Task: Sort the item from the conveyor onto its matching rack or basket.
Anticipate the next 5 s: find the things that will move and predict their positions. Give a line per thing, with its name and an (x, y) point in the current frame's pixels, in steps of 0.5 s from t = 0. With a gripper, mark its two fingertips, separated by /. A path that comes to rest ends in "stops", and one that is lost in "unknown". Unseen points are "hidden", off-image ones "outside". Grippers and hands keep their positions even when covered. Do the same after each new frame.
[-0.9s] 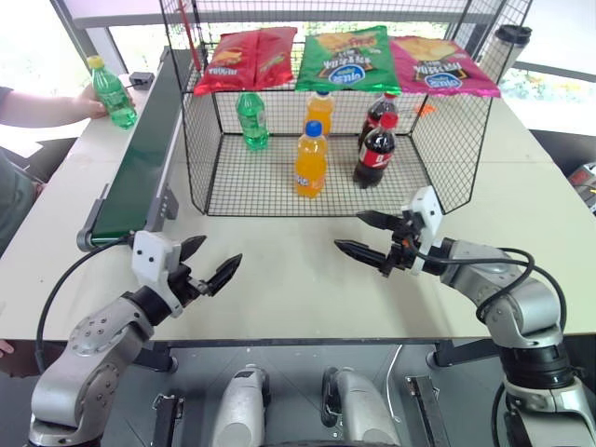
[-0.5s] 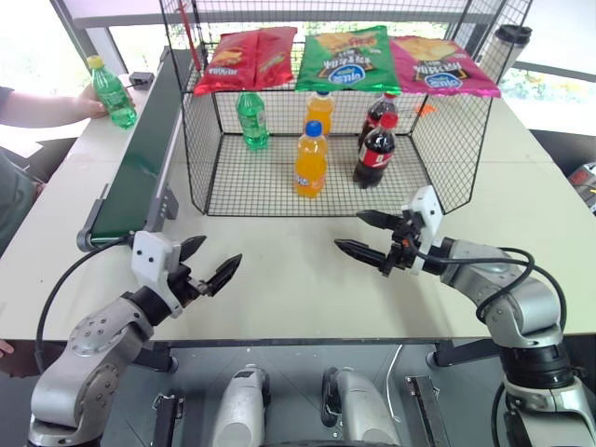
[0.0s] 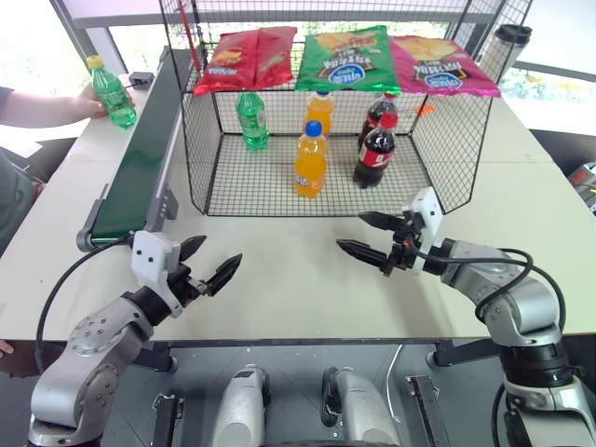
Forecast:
green soda bottle with yellow cap: (113, 93) (110, 93) (124, 82) (138, 72) (149, 66) (135, 90) (121, 118) (104, 150) (109, 171) (206, 159) (244, 151)
left gripper: (206, 236)/(242, 254) (207, 233)/(243, 250) (170, 212)/(213, 226) (133, 190)/(184, 201) (76, 171)/(133, 175) (76, 171)/(130, 174) (80, 171)/(133, 175) (82, 171)/(133, 175) (100, 170)/(147, 172) (197, 164)/(237, 169) (232, 158)/(267, 161)
right gripper: (358, 215)/(336, 241) (359, 218)/(338, 244) (355, 210)/(334, 238) (351, 203)/(331, 233) (333, 197)/(316, 234) (323, 210)/(306, 251) (325, 213)/(307, 253) (327, 213)/(309, 252) (331, 213)/(312, 251) (343, 211)/(322, 246) (355, 211)/(332, 243)

